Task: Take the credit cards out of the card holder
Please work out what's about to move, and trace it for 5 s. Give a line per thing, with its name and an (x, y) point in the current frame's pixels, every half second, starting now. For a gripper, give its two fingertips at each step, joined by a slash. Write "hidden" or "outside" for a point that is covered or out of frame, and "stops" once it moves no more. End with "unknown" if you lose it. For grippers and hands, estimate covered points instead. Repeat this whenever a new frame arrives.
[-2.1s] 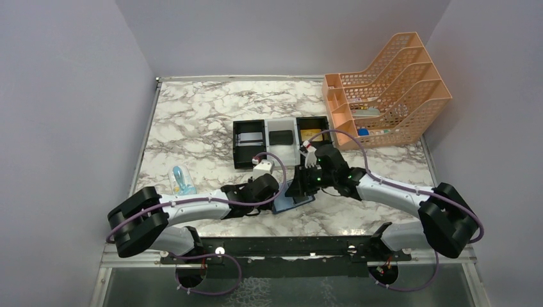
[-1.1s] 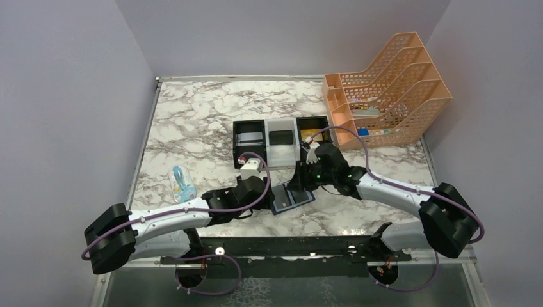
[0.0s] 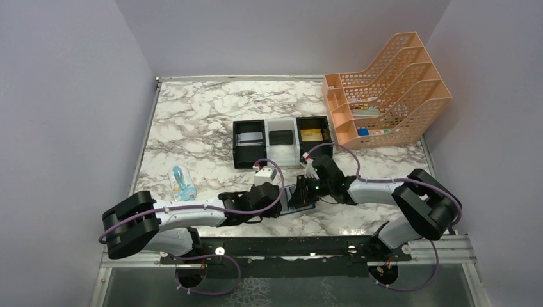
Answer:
robot's left gripper: (273, 206)/(282, 207) (272, 202)/(280, 203) (272, 204)/(279, 205) (275, 204)/(278, 204) (275, 204)/(278, 204) (274, 204)/(278, 204) (266, 204)/(270, 205) (276, 194)/(283, 196) (275, 199)/(281, 200) stops

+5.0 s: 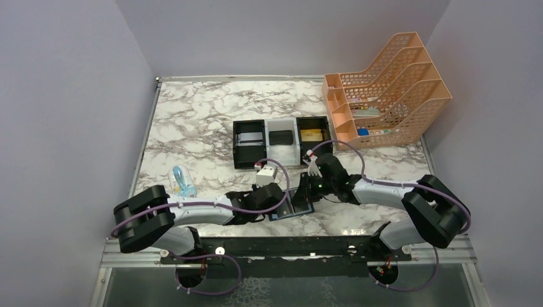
black credit card: (300, 201) (299, 200) (298, 199) (298, 199) (298, 199) (296, 199) (295, 199) (294, 199) (294, 198) (294, 197) (295, 188)
robot's right gripper: (291, 201)/(293, 201) (288, 204)/(289, 204) (293, 200)/(293, 200) (293, 202)/(294, 202) (293, 202)/(293, 202) (290, 199)/(293, 199) (286, 200)/(287, 200) (295, 197)/(296, 197) (290, 201)/(292, 201) (289, 201)/(289, 201) (298, 188)/(298, 188)

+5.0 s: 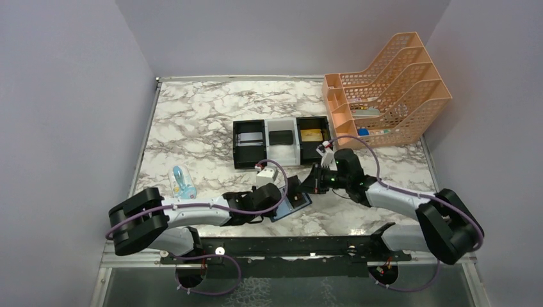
black credit card: (294, 188) (299, 183) (297, 154) (286, 141) hidden hidden hidden hidden hidden (281, 137) (281, 137)
robot's left gripper: (274, 205)/(277, 205) (264, 192)/(283, 196) (232, 172)/(257, 171) (222, 170)/(247, 169) (212, 167)/(239, 167) (208, 167)/(235, 168) (207, 169)/(234, 169) (207, 170)/(234, 171) (209, 171)/(236, 173) (247, 173)/(268, 175) (279, 187)/(296, 189)
robot's right gripper: (297, 189)/(297, 189) (303, 184)/(303, 184) (301, 156)/(302, 155) (289, 141)/(290, 140) (283, 131)/(283, 130) (284, 135)/(284, 134) (283, 135)/(283, 134) (283, 137)/(283, 133) (282, 134)/(283, 128) (294, 153)/(305, 148) (300, 181)/(306, 180)

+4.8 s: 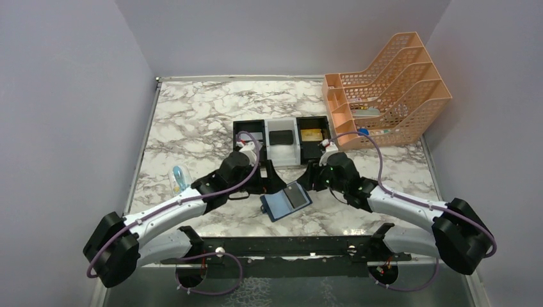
robot's left gripper: (269, 184)/(286, 185) (280, 189)/(296, 188) (282, 192)/(294, 190) (284, 198)/(292, 198) (284, 200)/(288, 199) (284, 200)/(286, 200) (281, 201)/(281, 201) (281, 201)/(285, 200) (284, 201)/(286, 200) (282, 202)/(283, 202) (279, 204)/(280, 204)
robot's right gripper: (298, 179)/(307, 178) (300, 185)/(303, 185) (299, 191)/(301, 191) (298, 193)/(301, 193) (298, 196)/(300, 196) stops

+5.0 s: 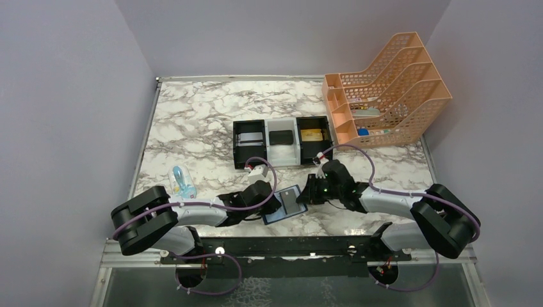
black credit card with chip: (289, 202) (289, 202) (288, 202) (287, 203) (286, 203) (285, 203) (285, 204) (284, 204) (283, 204) (279, 204) (278, 204)
robot's right gripper: (298, 199)/(300, 199) (296, 196)/(299, 196) (294, 202)/(296, 202) (294, 202)/(295, 202) (293, 202)/(295, 202) (293, 202)/(295, 202) (293, 202)/(295, 202) (293, 201)/(295, 201) (285, 199)/(288, 197) (285, 205)/(289, 203) (285, 204)/(289, 203)

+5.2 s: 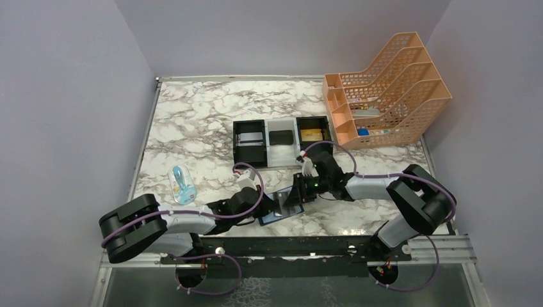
black credit card with chip: (278, 204) (277, 204) (277, 204) (277, 204) (277, 204) (270, 198) (272, 191) (279, 187) stops
robot's left gripper: (277, 204)/(278, 204) (276, 205)/(276, 205) (277, 204)/(278, 204) (278, 207)/(281, 206) (278, 205)/(278, 205) (269, 201)/(269, 201) (271, 193)/(271, 193) (277, 190)/(277, 190) stops
robot's right gripper: (285, 204)/(289, 203) (286, 203)/(290, 202) (285, 202)/(288, 201) (284, 201)/(288, 201) (285, 200)/(289, 200) (289, 191)/(295, 189) (297, 181)/(307, 180) (291, 184)/(295, 180) (287, 186)/(288, 184) stops

